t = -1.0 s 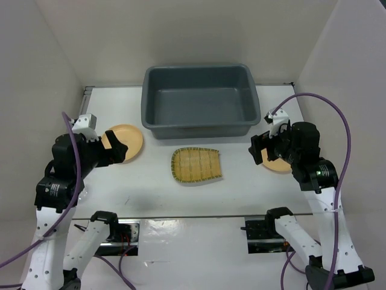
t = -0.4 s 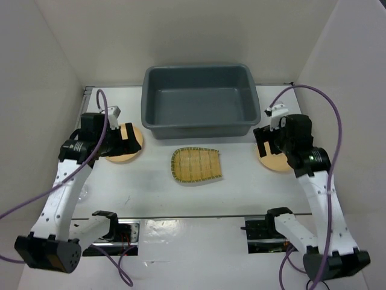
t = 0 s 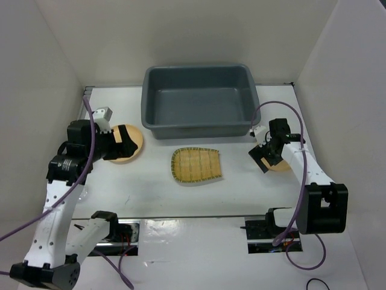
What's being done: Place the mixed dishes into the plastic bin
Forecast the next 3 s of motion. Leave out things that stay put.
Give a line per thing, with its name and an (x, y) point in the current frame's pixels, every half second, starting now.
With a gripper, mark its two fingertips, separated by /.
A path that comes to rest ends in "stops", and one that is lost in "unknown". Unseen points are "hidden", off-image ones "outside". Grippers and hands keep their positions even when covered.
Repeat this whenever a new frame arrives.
round tan plate: (275, 156) (276, 153) (264, 112) (249, 61) (226, 91) (217, 98) (218, 100)
robot's left gripper: (116, 148)/(137, 146) (115, 148)/(136, 146) (107, 147)/(129, 144) (105, 148)/(127, 144) (97, 150)/(120, 144) (104, 152)/(126, 145) (113, 156)/(129, 143)
robot's right gripper: (263, 169)/(278, 158) (264, 175)/(275, 164) (281, 154)/(281, 154) (241, 88)/(241, 88) (215, 104)/(215, 104) (212, 105)/(218, 99) (219, 80)/(234, 65)

